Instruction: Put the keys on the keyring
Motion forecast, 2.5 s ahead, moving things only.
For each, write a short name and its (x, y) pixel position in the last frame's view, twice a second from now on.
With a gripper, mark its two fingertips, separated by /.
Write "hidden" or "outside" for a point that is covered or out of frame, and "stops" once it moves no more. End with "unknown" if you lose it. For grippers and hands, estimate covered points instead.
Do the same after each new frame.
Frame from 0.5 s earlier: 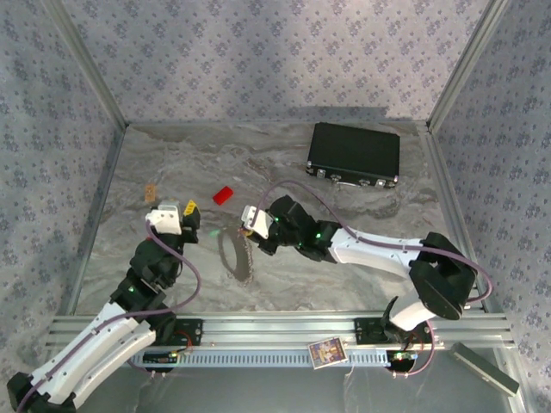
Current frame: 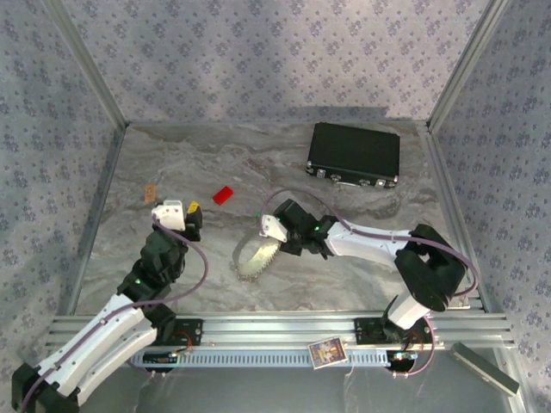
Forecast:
key with green tag: (260, 215) hidden (285, 225) stops
robot's left gripper: (177, 203)/(194, 203) (176, 206)/(192, 206) (168, 205)/(185, 204) (160, 207)/(177, 206) (160, 199)/(186, 198) (158, 198)/(187, 196)
robot's right gripper: (284, 234)/(284, 234) (304, 245)/(305, 239) (344, 204)/(355, 198) (375, 206)/(390, 206) (373, 196)/(388, 196) (373, 196)/(389, 196)

